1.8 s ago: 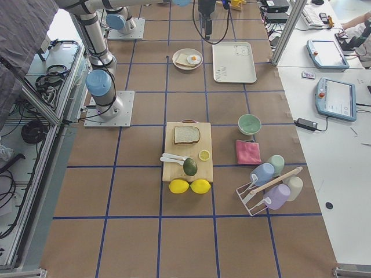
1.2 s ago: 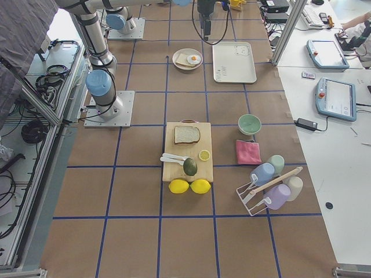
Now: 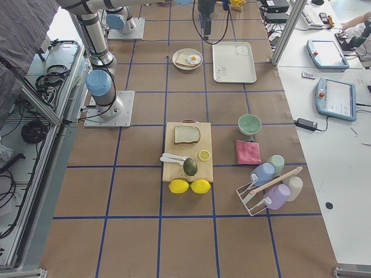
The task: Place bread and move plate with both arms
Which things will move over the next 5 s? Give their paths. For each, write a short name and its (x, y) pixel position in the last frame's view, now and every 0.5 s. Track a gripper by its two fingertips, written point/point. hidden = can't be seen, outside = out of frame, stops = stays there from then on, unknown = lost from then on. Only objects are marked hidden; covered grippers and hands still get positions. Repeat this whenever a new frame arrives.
robot's right gripper: (204, 29)/(206, 40) (204, 29)/(206, 40) (204, 29)/(206, 41) (204, 30)/(206, 41) (205, 36)/(207, 47) (203, 73)/(202, 84) (196, 111)/(194, 122) (192, 121)/(190, 132) (189, 124)/(187, 133) (187, 127)/(185, 134) (186, 129)/(185, 132)

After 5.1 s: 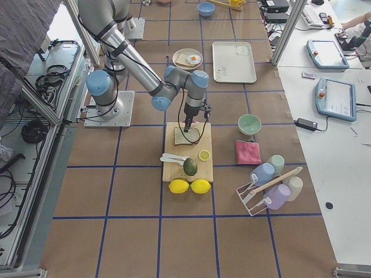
top bread slice: (187, 136) (188, 136) (189, 134) (196, 109) (202, 87) (196, 73) (190, 59) (188, 54) stops
robot's right gripper: (186, 130)/(186, 132) (186, 130)/(186, 131) (188, 127)/(188, 128) (196, 111)/(196, 111) (201, 75)/(200, 76) (193, 50)/(192, 51) (189, 47)/(188, 48) (190, 48)/(189, 49) (190, 49)/(189, 49) (189, 49)/(188, 49) (195, 46)/(191, 50)

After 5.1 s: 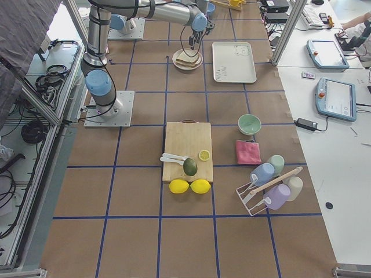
top bread slice: (188, 56) (188, 56) (188, 56) (188, 56) (188, 56) (188, 56) (188, 56) (188, 56) (188, 55) (191, 53) (203, 48)
round cream plate: (187, 59) (187, 59) (187, 59) (187, 59) (187, 59) (187, 59) (187, 59) (187, 59) (188, 58) (191, 56) (202, 50)
bread slice with fried egg: (187, 60) (187, 60) (187, 60) (187, 60) (187, 60) (187, 60) (187, 60) (187, 60) (188, 59) (190, 57) (202, 52)
robot's left gripper: outside outside (193, 3)/(195, 9) (187, 22)/(187, 29) (189, 38)/(189, 44) (189, 42)/(189, 48) (188, 44)/(188, 50) (187, 47)/(187, 50) (188, 48)/(187, 49) (189, 47)/(190, 47) (200, 41)/(201, 41)
robot's right gripper: (197, 45)/(193, 49) (213, 46)/(211, 55) (206, 36)/(209, 48) (198, 33)/(202, 44) (198, 34)/(202, 45) (198, 35)/(201, 45) (199, 32)/(199, 43) stops

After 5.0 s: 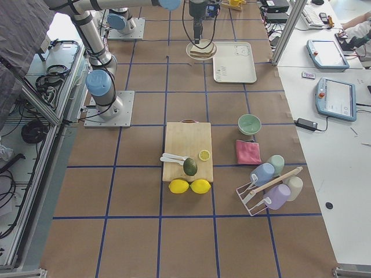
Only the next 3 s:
top bread slice: (202, 47) (211, 49) (220, 51) (230, 53) stops
round cream plate: (201, 50) (211, 52) (220, 54) (230, 56) stops
bread slice with fried egg: (201, 52) (211, 53) (220, 55) (229, 57) stops
robot's left gripper: (199, 41)/(199, 41) (216, 39)/(216, 40) (227, 43)/(227, 43) (226, 47)/(226, 47) (224, 37)/(227, 40) (211, 11)/(215, 17) outside/(198, 1)

